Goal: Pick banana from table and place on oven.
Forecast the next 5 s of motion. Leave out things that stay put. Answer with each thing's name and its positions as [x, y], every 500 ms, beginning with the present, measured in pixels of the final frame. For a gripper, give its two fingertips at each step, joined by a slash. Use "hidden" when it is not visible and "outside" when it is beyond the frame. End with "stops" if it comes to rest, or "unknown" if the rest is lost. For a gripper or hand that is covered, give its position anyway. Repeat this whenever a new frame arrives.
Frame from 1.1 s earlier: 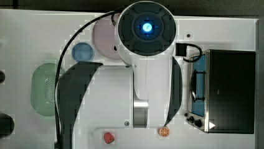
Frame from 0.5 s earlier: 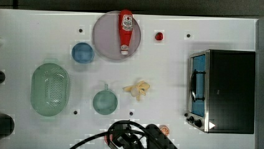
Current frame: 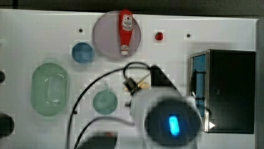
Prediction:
peeled yellow banana: [137, 90] [137, 90] [137, 90] [138, 90] [139, 89] [138, 86] [137, 84] [142, 81] [168, 86] [206, 93] [232, 97]
gripper: [151, 112]/[133, 89] [146, 109]/[133, 93] [146, 94]/[134, 79] [144, 98]/[134, 85] [142, 93]/[136, 85] [140, 90]/[136, 85] [139, 88]/[135, 83] [146, 87]/[139, 78] [174, 94]/[169, 87] [223, 93]/[218, 87] [242, 101]/[235, 95]

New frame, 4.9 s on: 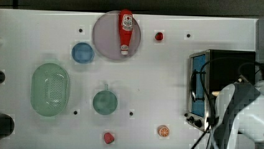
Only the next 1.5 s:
peeled yellow banana: [232, 97] hidden [218, 91] hidden
gripper: [243, 100]/[236, 94] [239, 101]/[225, 92] [243, 98]/[222, 86] [237, 90]/[212, 76]

